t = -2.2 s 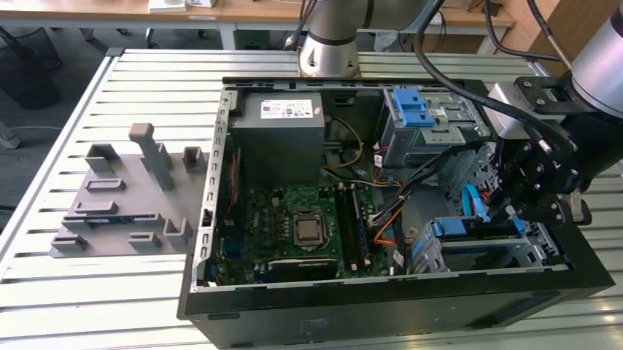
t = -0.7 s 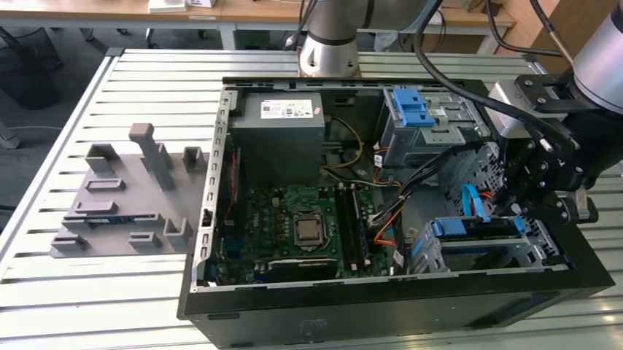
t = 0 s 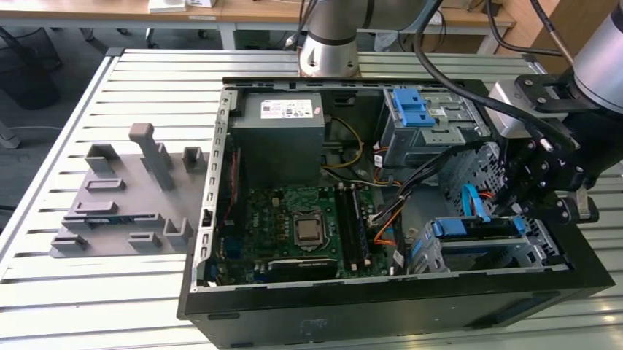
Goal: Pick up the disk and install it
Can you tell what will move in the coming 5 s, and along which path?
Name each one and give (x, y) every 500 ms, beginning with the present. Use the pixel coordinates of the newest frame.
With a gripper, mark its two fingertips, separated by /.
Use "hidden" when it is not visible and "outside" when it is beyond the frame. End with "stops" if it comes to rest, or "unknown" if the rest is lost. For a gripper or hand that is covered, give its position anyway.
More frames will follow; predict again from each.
black SATA power connector: (501, 212) (502, 212) (505, 210) (508, 206) (504, 201) (503, 197) (502, 194) (502, 194) (501, 194) (501, 199) (502, 204)
black robot gripper: (494, 208)/(498, 214) (496, 208)/(500, 214) (499, 206)/(503, 212) (503, 202)/(506, 208) (499, 197)/(503, 202) (496, 193)/(500, 198) (495, 191)/(499, 196) (494, 191)/(498, 197) (494, 192)/(497, 197) (494, 196)/(497, 202) (494, 201)/(498, 207)

